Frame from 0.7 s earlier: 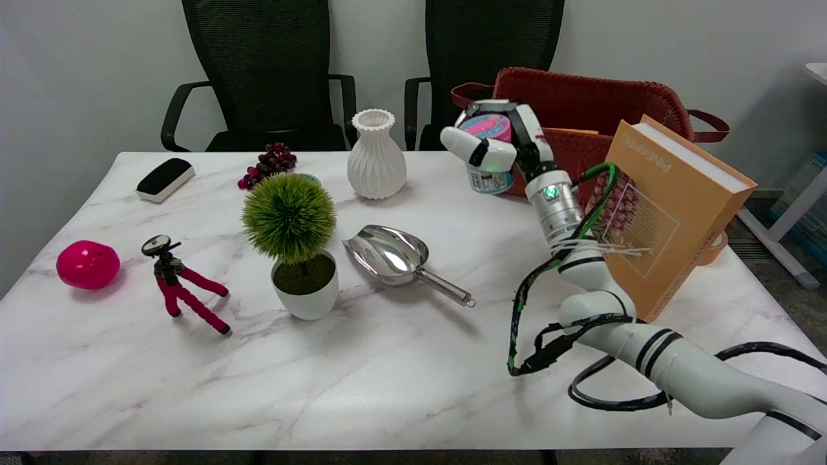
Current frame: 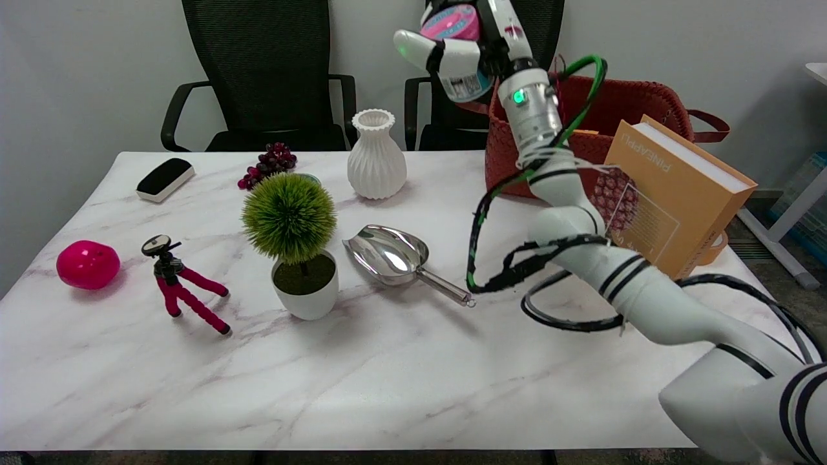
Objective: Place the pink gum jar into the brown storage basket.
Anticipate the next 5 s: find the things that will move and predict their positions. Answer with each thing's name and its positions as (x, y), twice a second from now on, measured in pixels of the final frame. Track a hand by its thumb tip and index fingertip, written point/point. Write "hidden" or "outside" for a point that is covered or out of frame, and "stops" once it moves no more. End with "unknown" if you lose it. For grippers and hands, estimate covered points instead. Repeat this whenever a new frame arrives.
pink gum jar: (459, 54) (450, 16) hidden hidden hidden (560, 5) (578, 17) (602, 31) (596, 29) (588, 29) (577, 40)
white robot hand: (398, 39)/(425, 10) outside outside (423, 12)/(455, 0) (454, 16)/(489, 0) (498, 24)/(534, 0) (527, 39)/(563, 9) (553, 56)/(588, 21) (545, 54)/(581, 19) (537, 55)/(574, 19) (527, 67)/(564, 30)

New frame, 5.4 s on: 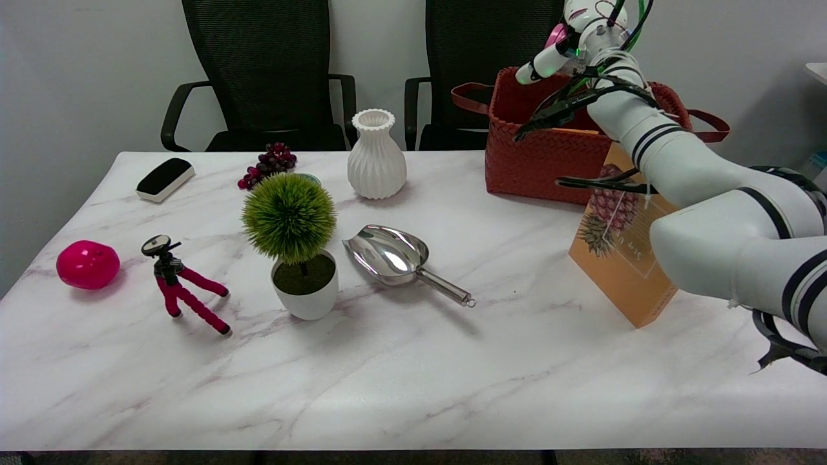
pink gum jar: (570, 52) (564, 63) (559, 74) (554, 82) hidden hidden hidden hidden hidden hidden hidden
orange pineapple book: (656, 217) (656, 217) (656, 217) (656, 217) (656, 217) (656, 217) (656, 217) (657, 217) (663, 216) (685, 214) (717, 246)
white robot hand: (521, 76)/(557, 41) (516, 88)/(551, 53) (513, 99)/(546, 63) (519, 108)/(542, 66) (513, 93)/(546, 49) (503, 71)/(551, 26) (493, 42)/(550, 8) (487, 13)/(540, 0) (493, 34)/(536, 1) (473, 69)/(507, 9) (427, 97)/(456, 21)

